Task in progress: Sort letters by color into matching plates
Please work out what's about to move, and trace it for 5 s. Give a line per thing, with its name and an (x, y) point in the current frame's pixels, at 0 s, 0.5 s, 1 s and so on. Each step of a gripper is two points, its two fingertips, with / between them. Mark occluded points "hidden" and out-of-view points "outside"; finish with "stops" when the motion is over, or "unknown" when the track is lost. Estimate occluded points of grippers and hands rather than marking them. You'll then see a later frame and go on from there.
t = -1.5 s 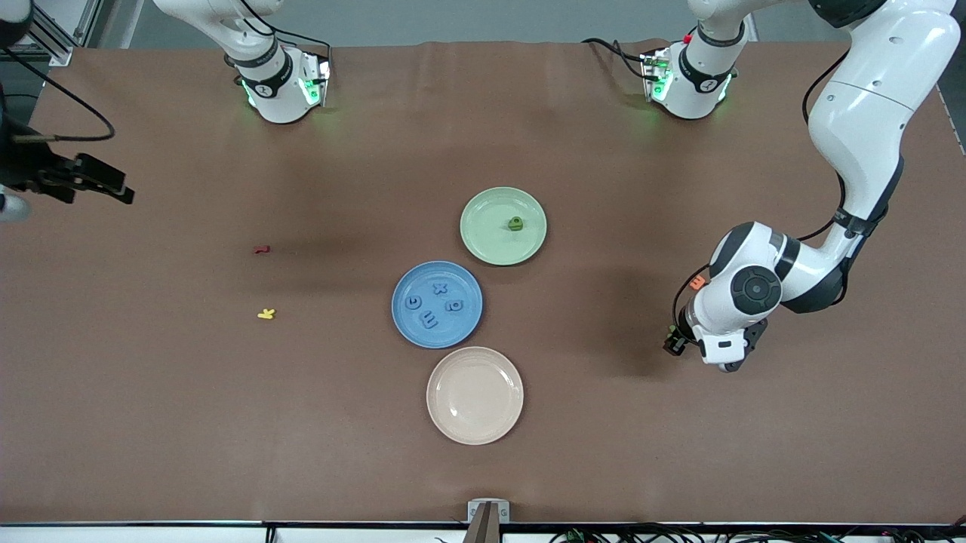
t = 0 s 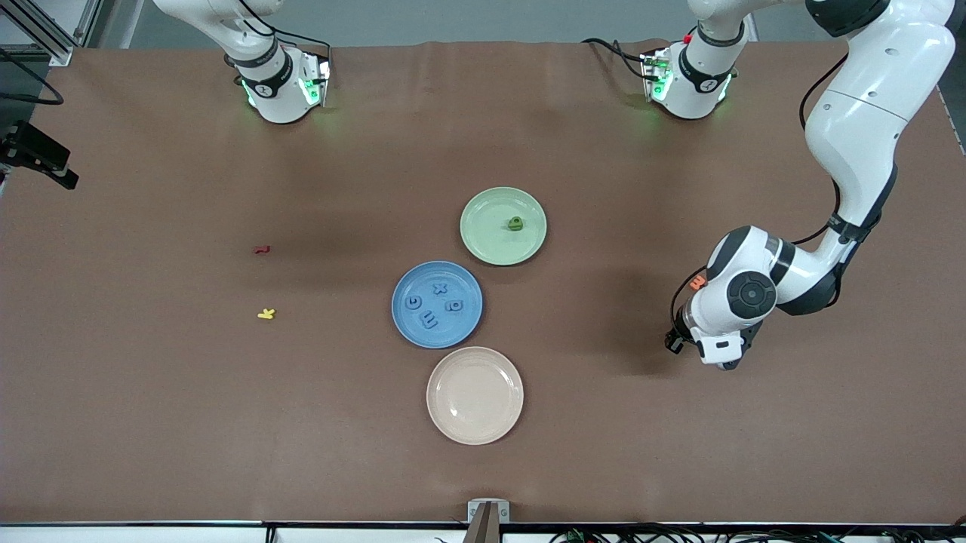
robot's left gripper: (671, 335)/(678, 322) (667, 335)/(674, 323) (627, 322)/(635, 311) (556, 287)/(564, 275) (513, 251)/(520, 239) (507, 228)/(514, 217) (508, 225)/(514, 214) (510, 222)/(516, 211) (509, 222)/(516, 211) (506, 231)/(520, 204) (514, 254)/(530, 220)

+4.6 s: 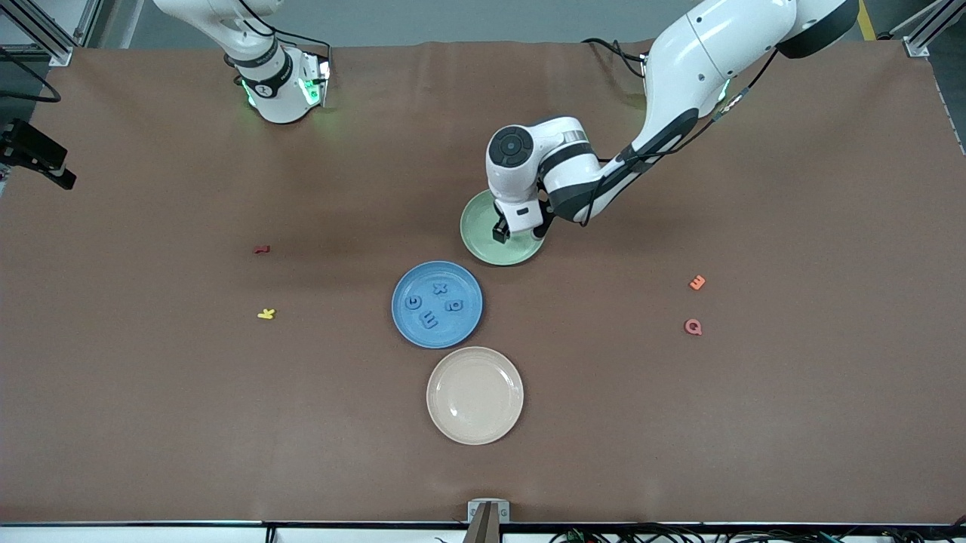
robot's left gripper: (505, 234)/(521, 204) (519, 260)/(535, 225) (583, 320)/(605, 284) (649, 346)/(680, 314) (688, 355)/(726, 327) (741, 344)/(786, 319) (811, 281)/(866, 264) (828, 222)/(890, 214) (805, 200)/(868, 195) (799, 188)/(862, 185) (798, 189)/(860, 188)

